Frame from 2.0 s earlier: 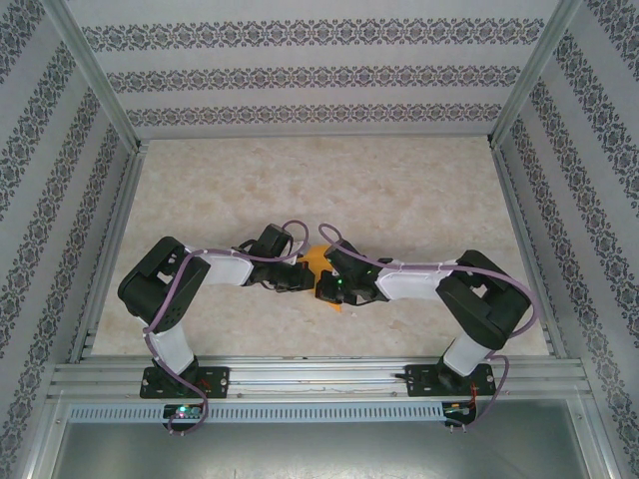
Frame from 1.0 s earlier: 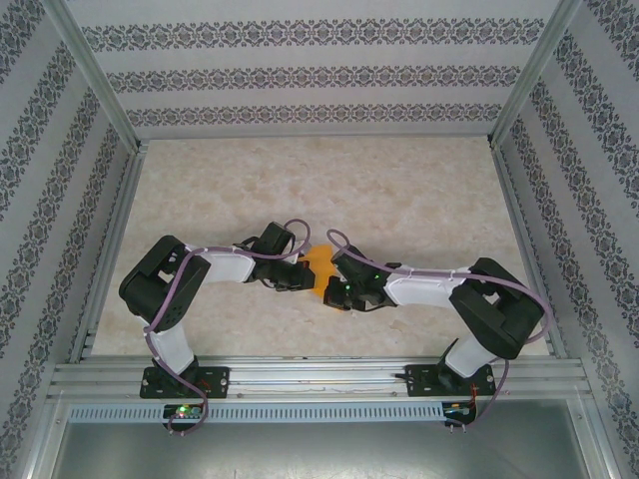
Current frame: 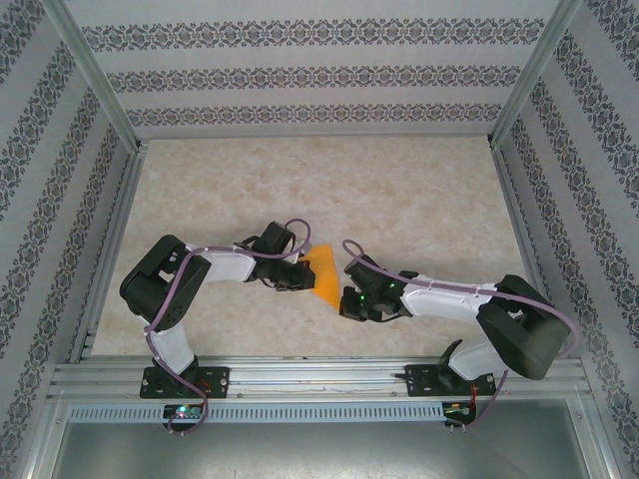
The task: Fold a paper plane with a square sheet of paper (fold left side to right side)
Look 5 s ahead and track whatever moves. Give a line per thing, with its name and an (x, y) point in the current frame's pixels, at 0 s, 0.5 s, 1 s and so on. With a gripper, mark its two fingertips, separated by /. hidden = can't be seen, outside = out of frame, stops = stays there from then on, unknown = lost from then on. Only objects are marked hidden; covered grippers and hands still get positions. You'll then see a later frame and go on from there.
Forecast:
robot's left gripper: (315, 286)/(315, 286) (315, 280)/(320, 279) (285, 262)/(297, 258) (277, 267)/(289, 263) (278, 267)/(291, 261) (293, 261)/(303, 255) (303, 257)/(308, 253) (310, 254)/(314, 251) (316, 250)/(319, 248) stops
robot's right gripper: (344, 313)/(344, 313) (350, 285)/(364, 287) (332, 287)/(347, 285) (331, 282)/(337, 281) (332, 275)/(332, 275) (335, 275)/(335, 275) (335, 273)/(337, 273) (342, 273)/(354, 271) (324, 297)/(339, 289) (325, 294)/(336, 288) (334, 290)/(334, 290)

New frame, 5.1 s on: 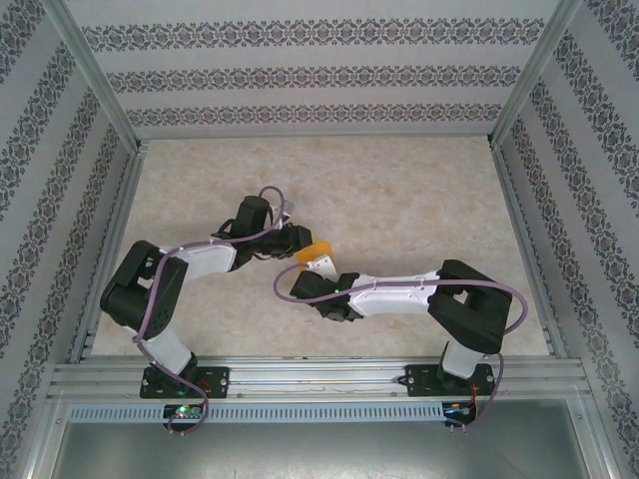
robot's left gripper: (311, 244)/(315, 241) (271, 240)/(277, 236) (272, 258)/(278, 254) (295, 274)/(303, 270) (311, 273)/(320, 270) stops

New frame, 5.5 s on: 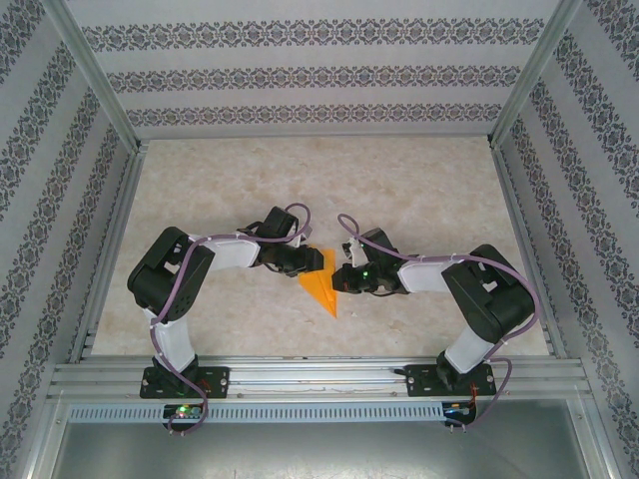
robot's right gripper: (332, 285)/(332, 285) (333, 285)/(333, 285) (333, 285)/(333, 285) (333, 286)/(333, 286) (333, 286)/(333, 286) (333, 286)/(333, 286) (333, 286)/(333, 286) (331, 285)/(334, 285) (337, 273)/(344, 275) (328, 293)/(328, 293) (326, 302)/(326, 302)

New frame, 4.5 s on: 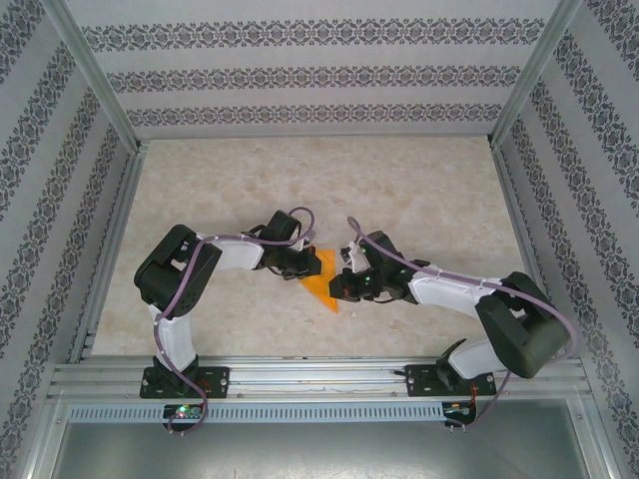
robot's right gripper: (328, 293)/(328, 293) (326, 302)/(326, 302) (328, 309)/(328, 309) (328, 311)/(328, 311) (327, 312)/(327, 312) (326, 303)/(326, 303) (322, 298)/(322, 298) (322, 303)/(322, 303) (322, 306)/(322, 306) (323, 309)/(323, 309) (325, 311)/(325, 311)

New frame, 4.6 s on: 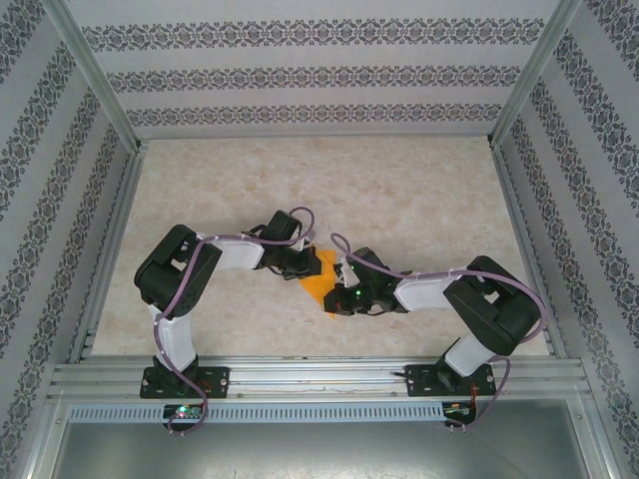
robot's left gripper: (321, 274)/(321, 274) (320, 274)/(321, 274) (320, 274)/(321, 274) (320, 274)/(321, 274) (320, 274)/(321, 274) (320, 274)/(321, 274) (321, 274)/(321, 274) (318, 261)/(318, 261) (322, 275)/(322, 274) stops
robot's right gripper: (323, 310)/(323, 310) (325, 312)/(325, 312) (329, 317)/(329, 317) (339, 321)/(339, 321) (326, 300)/(326, 300) stops

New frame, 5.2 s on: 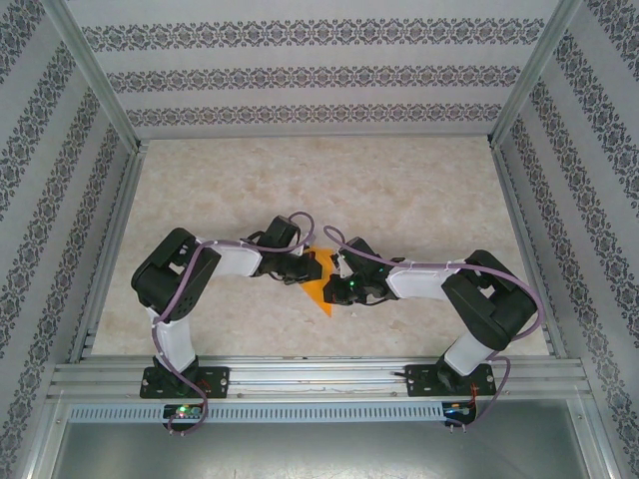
robot's left gripper: (322, 277)/(322, 277) (318, 266)/(318, 266) (315, 252)/(315, 252) (313, 243)/(313, 242) (306, 235)/(307, 234) (311, 243)/(311, 243) (324, 266)/(324, 266) stops
robot's right gripper: (327, 301)/(327, 301) (327, 299)/(327, 299) (327, 296)/(327, 296) (327, 294)/(327, 294) (328, 294)/(328, 294) (336, 298)/(336, 298) (336, 298)/(336, 298) (337, 298)/(337, 298) (328, 290)/(329, 290) stops

